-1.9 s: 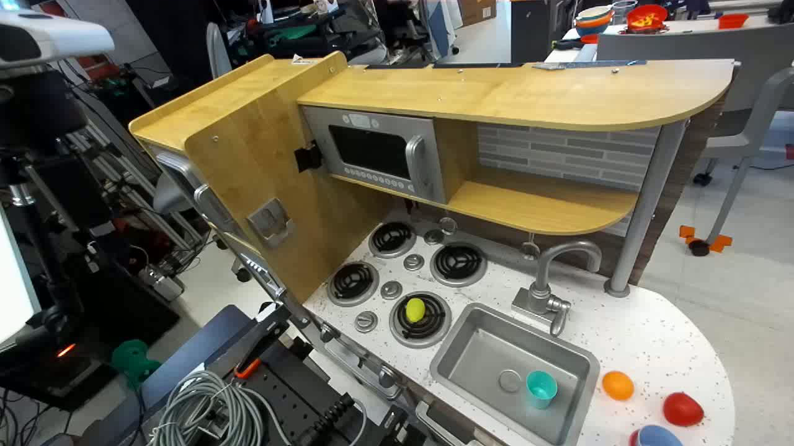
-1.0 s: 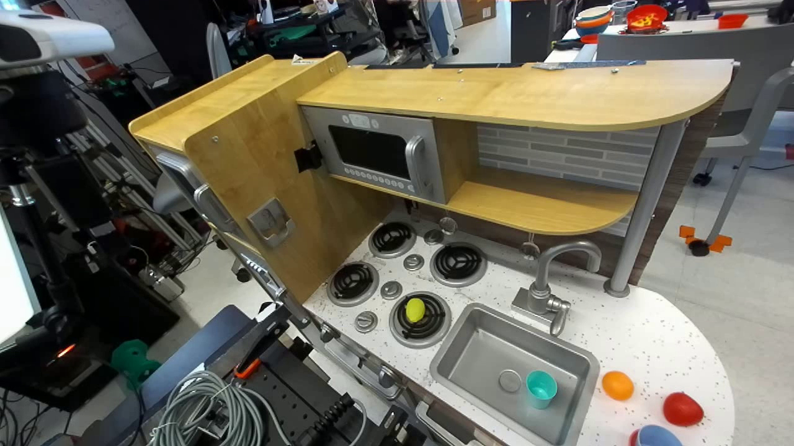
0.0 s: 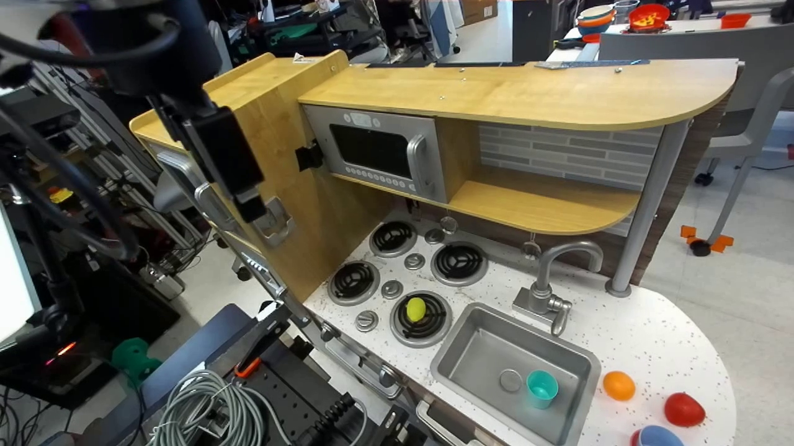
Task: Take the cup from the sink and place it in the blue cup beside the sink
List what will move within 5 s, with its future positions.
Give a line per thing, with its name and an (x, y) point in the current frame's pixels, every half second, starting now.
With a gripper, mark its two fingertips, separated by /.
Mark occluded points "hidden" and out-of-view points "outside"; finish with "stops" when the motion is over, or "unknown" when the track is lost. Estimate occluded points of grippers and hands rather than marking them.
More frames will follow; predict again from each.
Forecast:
gripper: (256, 217)/(221, 183) (368, 214)/(320, 185) (452, 255)/(391, 224) (516, 304)/(446, 267) (530, 322)/(467, 289) (545, 347)/(485, 317) (551, 362)/(493, 335) (549, 373)/(495, 350) (547, 381)/(496, 360) stops

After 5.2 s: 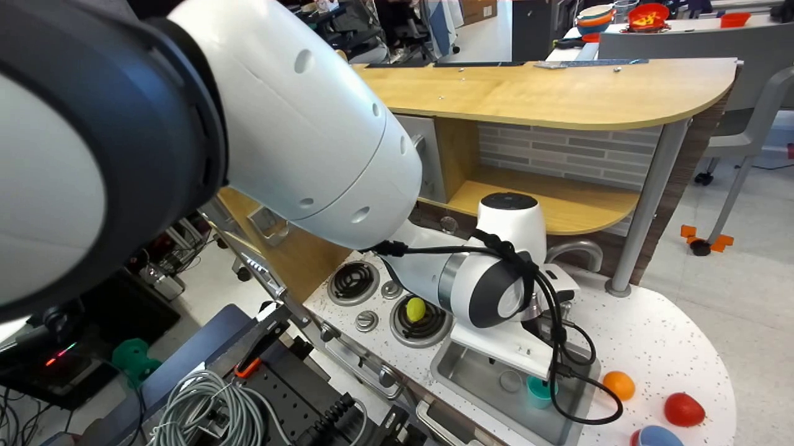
teal plastic cup: (541, 389) (541, 389) (540, 386) (540, 382) (549, 371) (588, 358) (658, 390) (691, 431) (672, 436) (660, 430) (660, 431)
gripper: (546, 382)/(497, 362) (543, 387)/(496, 368) (537, 381)/(513, 372) (530, 371)/(529, 370) (528, 358)/(527, 357) (571, 335)/(569, 334) (657, 367)/(654, 365) (684, 404)/(681, 402) (667, 410)/(665, 408) (655, 408)/(653, 406) (655, 406)/(653, 404)

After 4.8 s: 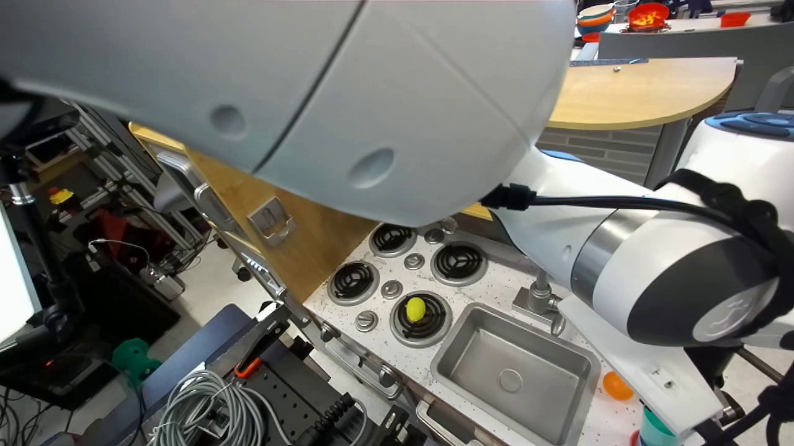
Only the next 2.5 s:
gripper: (655, 407)/(653, 405) (660, 413)/(646, 399) (684, 427)/(635, 376) (695, 432)/(631, 365) (693, 410)/(621, 345) (700, 445)/(586, 371)

